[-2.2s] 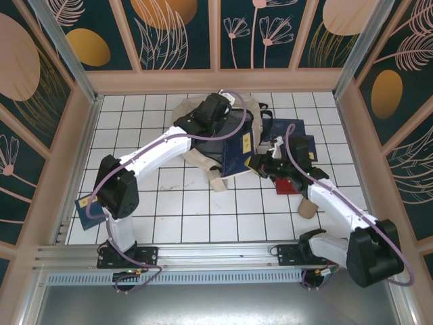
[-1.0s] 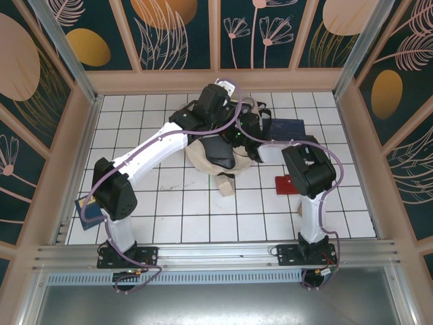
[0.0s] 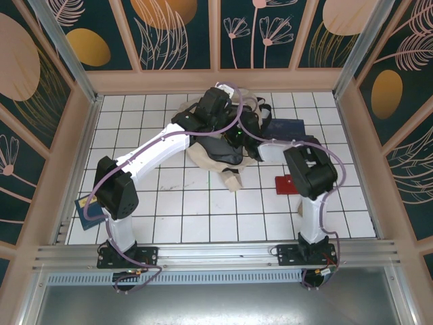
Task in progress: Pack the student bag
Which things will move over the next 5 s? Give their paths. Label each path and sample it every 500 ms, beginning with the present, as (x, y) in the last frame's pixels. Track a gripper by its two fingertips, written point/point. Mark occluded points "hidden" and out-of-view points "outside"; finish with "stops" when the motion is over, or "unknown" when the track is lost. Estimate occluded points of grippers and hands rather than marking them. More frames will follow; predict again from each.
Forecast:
beige backpack: (219, 131) (216, 134) (212, 136) stops
navy book with yellow label: (295, 148) (295, 148) (295, 148) (294, 148) (294, 147) (294, 147) (291, 147) (288, 147) (288, 147) (287, 150) (287, 167)
red wallet: (290, 185) (290, 185) (290, 185) (290, 185) (290, 185) (290, 185) (290, 185) (290, 185) (290, 185) (290, 187) (295, 200)
robot's left gripper: (214, 105)/(215, 106) (209, 105)/(210, 105) (194, 118)/(202, 122) (187, 127)/(208, 133) (185, 126)/(207, 132) (186, 127)/(208, 132) (190, 131)/(213, 136) (201, 129)/(223, 132) (206, 129)/(227, 131) (203, 129)/(224, 130) (211, 130)/(231, 131)
robot's right gripper: (217, 125)/(223, 132) (232, 145)/(241, 151) (297, 141)/(306, 151) (299, 154)/(301, 164) (299, 151)/(300, 161) (299, 154)/(300, 162) (301, 154)/(301, 154) (295, 122)/(295, 122) (273, 130)/(281, 135) (270, 131)/(276, 133) (269, 156)/(277, 159)

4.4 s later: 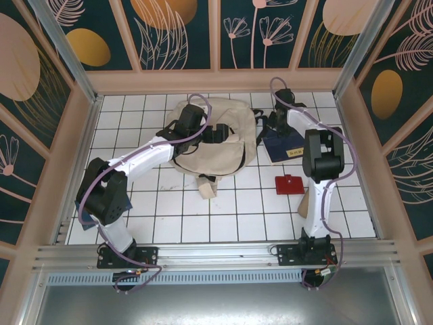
navy book with yellow label: (288, 147) (287, 163) (286, 177) (286, 177) (275, 171) (272, 170) stops
red wallet: (290, 185) (294, 197) (297, 207) stops
tan glasses case: (312, 199) (317, 204) (321, 207) stops
robot's left gripper: (203, 129)/(224, 130) (207, 130)/(227, 131) (246, 146)/(262, 149) (266, 153)/(279, 156) (258, 159)/(270, 161) (254, 162)/(265, 163) (256, 165)/(263, 166) (258, 163)/(264, 162) (266, 160)/(272, 159) (263, 162)/(269, 158) (261, 164)/(268, 159)
robot's right gripper: (272, 128)/(277, 130) (267, 156)/(273, 158) (297, 159)/(307, 168) (296, 180)/(304, 188) (292, 169)/(296, 172) (287, 166)/(294, 171) (284, 173)/(287, 177) stops

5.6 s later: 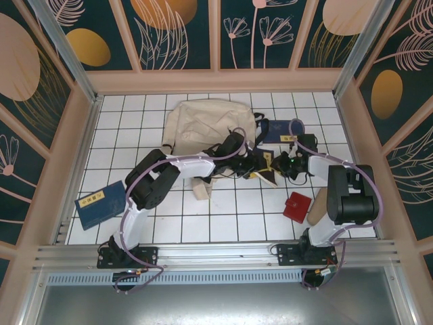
navy book with yellow label: (262, 165) (257, 161) (230, 139) (188, 116) (177, 138) (167, 160) (172, 166) (189, 162) (196, 157) (200, 143) (200, 142)
robot's left gripper: (260, 172)/(267, 167) (251, 166)/(254, 164) (237, 146)/(239, 146) (165, 128)/(167, 127) (143, 149)/(145, 148) (148, 169)/(150, 168) (167, 178)/(168, 177) (183, 172)/(184, 171) (189, 164)/(189, 163) (195, 144)/(196, 143) (189, 145)/(191, 143)
robot's right gripper: (271, 166)/(274, 169) (269, 164)/(272, 166) (266, 151)/(277, 157) (207, 159)/(220, 151) (196, 166)/(213, 162) (204, 158)/(207, 157) (203, 130)/(204, 130) (199, 124)/(200, 124) stops

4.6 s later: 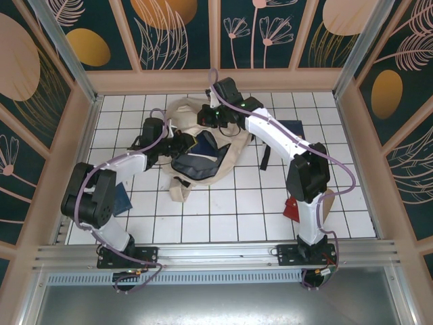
navy book with yellow label: (201, 140) (199, 142) (198, 144) (198, 143) (200, 140) (199, 135) (197, 130) (197, 130) hidden hidden hidden
blue book with yellow label: (103, 205) (103, 205) (103, 205) (103, 205) (103, 205) (103, 205) (103, 205) (103, 205) (103, 204) (107, 200) (110, 196)
robot's left gripper: (195, 143)/(196, 142) (186, 144)/(190, 141) (180, 155)/(189, 148) (185, 166)/(194, 159) (192, 159)/(193, 158) (193, 146)/(194, 146) (189, 142)/(196, 137) (177, 160)/(188, 154) (128, 167)/(149, 154) (117, 187)/(135, 171) (125, 181)/(141, 167)
robot's right gripper: (198, 121)/(199, 121) (199, 122)/(199, 122) (199, 124)/(199, 124) (200, 126)/(200, 126) (200, 125)/(200, 125) (200, 126)/(201, 126) (201, 127)/(201, 127) (208, 124)/(208, 124) (203, 151)/(203, 151) (208, 160)/(208, 160) (208, 157)/(208, 157)

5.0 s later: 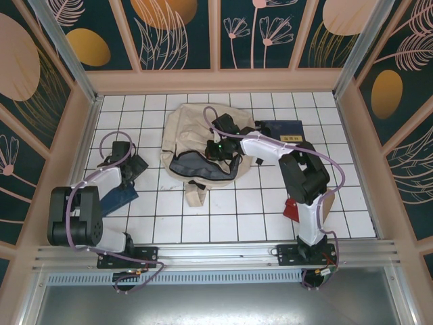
beige backpack: (208, 145) (212, 146) (217, 147) stops
blue book with yellow label: (110, 196) (117, 193) (124, 189) (128, 188) (131, 186) (139, 181) (141, 179) (142, 179) (146, 177) (152, 170) (147, 167)
robot's left gripper: (126, 181)/(141, 167) (148, 182)/(164, 170) (134, 186)/(153, 171) (115, 186)/(133, 170) (122, 177)/(136, 162) (138, 167)/(152, 153) (121, 183)/(135, 167) (125, 187)/(138, 171) (132, 184)/(144, 169) (139, 172)/(148, 158) (144, 172)/(149, 162)
robot's right gripper: (208, 157)/(208, 157) (219, 157)/(219, 157) (214, 147)/(224, 147) (188, 150)/(198, 148) (186, 153)/(196, 152) (175, 155)/(185, 154) (155, 166)/(162, 165) (154, 172)/(159, 171) (156, 170)/(161, 170) (160, 166)/(164, 166) (157, 169)/(161, 169)

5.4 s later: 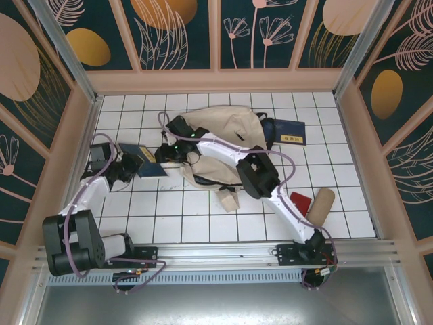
blue book with yellow label: (143, 160) (155, 126) (181, 109) (202, 107) (238, 111) (277, 125) (279, 128) (282, 129) (274, 146) (249, 152) (233, 153)
robot's left gripper: (141, 163)/(142, 162) (153, 126)/(153, 125) (182, 111)/(182, 109) (187, 110)/(187, 108) (183, 126)/(195, 117) (215, 164)/(233, 161) (223, 171)/(235, 170) (228, 163)/(228, 163) (224, 122)/(224, 122) (228, 115)/(228, 115) (229, 114)/(229, 114)
robot's right gripper: (157, 161)/(165, 161) (189, 120)/(201, 126) (198, 122)/(203, 132) (202, 120)/(202, 121) (245, 121)/(246, 122) (277, 137)/(278, 138) (278, 140)/(279, 141) (280, 140)/(281, 141) (278, 156)/(279, 157) (250, 173)/(251, 174) (232, 154)/(233, 155)

